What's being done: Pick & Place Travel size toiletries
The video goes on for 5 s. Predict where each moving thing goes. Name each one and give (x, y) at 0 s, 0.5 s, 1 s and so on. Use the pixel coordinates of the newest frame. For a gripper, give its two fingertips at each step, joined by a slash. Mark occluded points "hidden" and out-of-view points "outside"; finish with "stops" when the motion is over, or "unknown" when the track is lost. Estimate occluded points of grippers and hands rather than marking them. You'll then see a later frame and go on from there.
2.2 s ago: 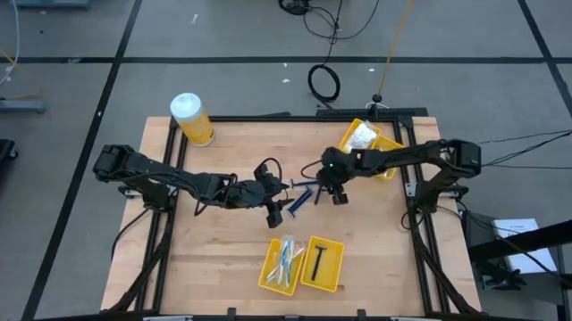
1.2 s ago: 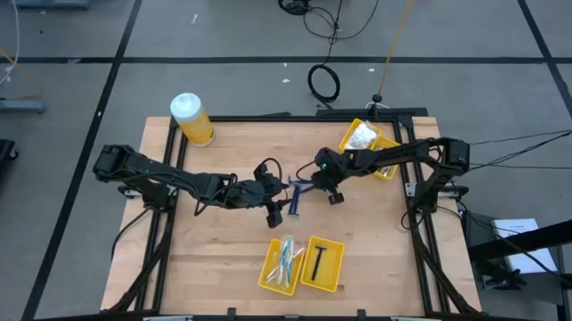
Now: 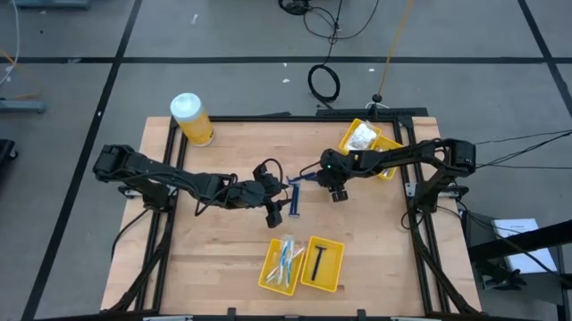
blue disposable razor: (316, 180) (318, 178) (318, 177) (318, 179) (325, 226) (326, 260) (321, 267) (328, 265) stops
robot's right gripper: (324, 185)/(322, 176) (323, 179)/(322, 170) (330, 184)/(329, 178) (326, 182)/(326, 180) (324, 213)/(323, 212) (330, 265)/(329, 264) (330, 268)/(325, 263) (318, 247)/(313, 237) (313, 187)/(312, 178) (311, 179)/(311, 172) (310, 182)/(309, 175)

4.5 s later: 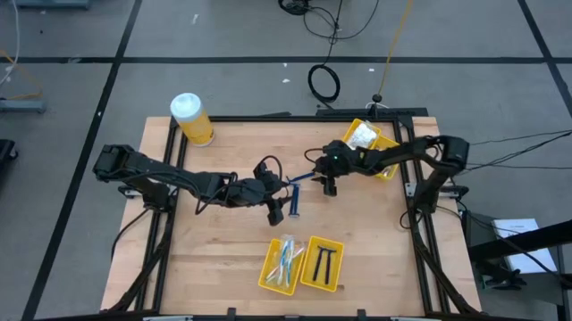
blue disposable razor: (300, 177) (300, 177) (301, 177) (303, 187) (311, 223) (321, 266) stops
robot's left gripper: (291, 184)/(295, 196) (291, 184)/(295, 195) (291, 184)/(295, 195) (291, 184)/(295, 195) (291, 184)/(295, 195) (291, 184)/(295, 195) (291, 184)/(295, 195) (292, 194)/(297, 204) stops
robot's right gripper: (311, 179)/(311, 172) (310, 182)/(309, 175) (311, 181)/(311, 180) (307, 179)/(307, 178) (317, 223)/(316, 222) (333, 259)/(332, 258) (337, 263)/(331, 256) (334, 252)/(329, 245) (334, 238)/(331, 232) stops

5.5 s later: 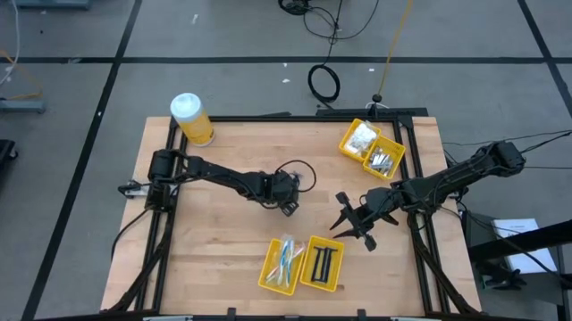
robot's left gripper: (275, 191)/(282, 198) (275, 185)/(282, 193) (277, 189)/(278, 189) (287, 188)/(287, 188) (283, 173)/(288, 177) (282, 169)/(291, 176) (282, 174)/(288, 179) (281, 175)/(286, 179) (278, 172)/(286, 179) stops

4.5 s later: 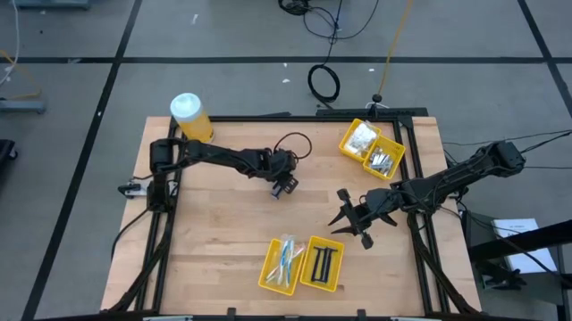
blue disposable razor: (282, 187) (283, 188) (284, 190) (284, 191) (292, 195) (304, 200) (308, 203) (312, 205) (314, 216) (322, 235) (324, 257)
robot's left gripper: (279, 171)/(288, 179) (277, 168)/(286, 176) (276, 175)/(284, 184) (279, 184)/(280, 185) (287, 179)/(287, 179) (306, 199)/(306, 200) (315, 207)/(316, 208) (315, 207)/(315, 208) (314, 207)/(315, 213) (312, 201)/(312, 221) (311, 192)/(313, 212)
robot's right gripper: (332, 232)/(329, 226) (332, 232)/(329, 226) (332, 232)/(329, 226) (332, 232)/(329, 226) (331, 229)/(328, 223) (324, 219)/(322, 213) (318, 211)/(317, 204) (313, 211)/(312, 204) (312, 209)/(312, 207) (321, 233)/(320, 231) (331, 271)/(326, 264)

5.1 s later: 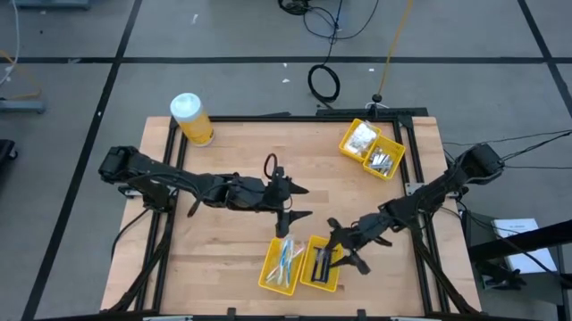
robot's left gripper: (311, 192)/(313, 212) (307, 194)/(310, 214) (301, 190)/(306, 209) (283, 191)/(293, 203) (276, 190)/(287, 200) (281, 197)/(282, 197) (280, 187)/(288, 197) (276, 198)/(286, 208) (277, 197)/(285, 207) (276, 197)/(285, 206) (271, 204)/(280, 212)

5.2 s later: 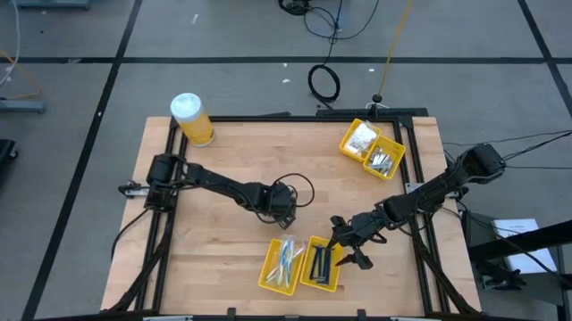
blue disposable razor: hidden (290, 187) (309, 189) (312, 195) (316, 199) (318, 204) (322, 218) (332, 255) (330, 267) stops
robot's left gripper: (272, 207)/(276, 211) (280, 197)/(280, 197) (302, 194)/(302, 194) (307, 199)/(307, 199) (310, 204)/(310, 205) (312, 210)/(312, 221) (307, 187)/(312, 208) (297, 177)/(304, 197) (293, 178)/(299, 198) (254, 171)/(261, 192) (236, 179)/(239, 197)
robot's right gripper: (335, 265)/(327, 250) (328, 249)/(322, 234) (313, 206)/(313, 189) (314, 202)/(313, 185) (314, 200)/(314, 198) (313, 198)/(313, 196) (318, 223)/(318, 222) (329, 258)/(326, 253) (334, 258)/(326, 243) (386, 250)/(371, 234) (389, 225)/(378, 208)

